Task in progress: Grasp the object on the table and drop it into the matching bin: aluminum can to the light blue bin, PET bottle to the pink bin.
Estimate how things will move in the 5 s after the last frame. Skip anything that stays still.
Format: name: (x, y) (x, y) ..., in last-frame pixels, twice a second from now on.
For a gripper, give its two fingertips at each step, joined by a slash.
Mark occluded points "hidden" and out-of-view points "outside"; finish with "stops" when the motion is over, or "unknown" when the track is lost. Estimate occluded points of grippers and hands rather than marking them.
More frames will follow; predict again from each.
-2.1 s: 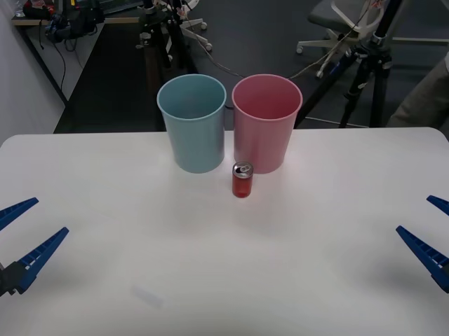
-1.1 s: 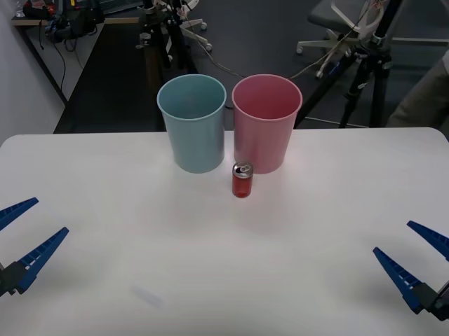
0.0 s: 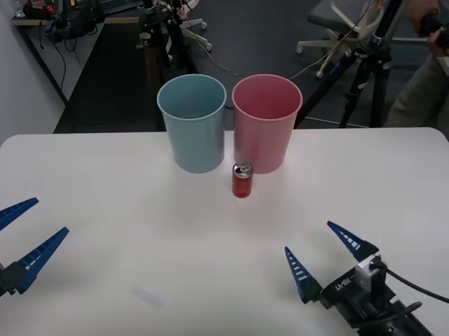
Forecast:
robot's right gripper: (288, 248)/(327, 225) (247, 241)/(286, 220) (234, 228)/(271, 208) (230, 217)/(266, 199) (233, 209)/(267, 191) (236, 206)/(269, 189) (231, 201)/(264, 184) (224, 192)/(257, 176) (218, 187)/(251, 172) (218, 186)/(250, 171) (228, 180)/(239, 175)

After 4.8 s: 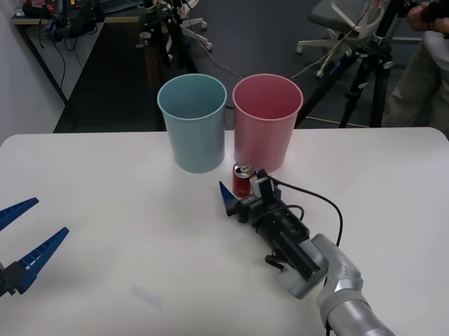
red aluminum can: (243, 180) (242, 180) (241, 179) (252, 177) (254, 153) (239, 105) (210, 67) (189, 49) (186, 52) (189, 61) (188, 89)
robot's right gripper: (223, 183)/(245, 173) (232, 178)/(234, 177) (233, 175)/(235, 174) (246, 171)/(249, 170) (244, 149)/(247, 148) (232, 103)/(236, 102) (202, 63)/(206, 62) (183, 46)/(186, 45) (184, 54)/(187, 53) (188, 60)/(191, 59) (177, 61)/(199, 55)

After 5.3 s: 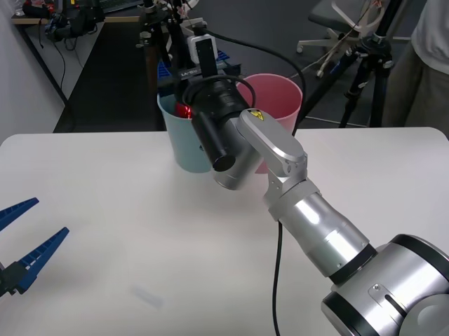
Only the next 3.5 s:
red aluminum can: (187, 108) (190, 118) hidden (190, 118) stops
robot's right gripper: (164, 63)/(208, 52) (159, 65)/(203, 53) (165, 76)/(210, 59) (195, 101)/(238, 77) (238, 142)/(275, 112) (292, 177)/(327, 146) (347, 205)/(379, 168) (388, 229)/(412, 189)

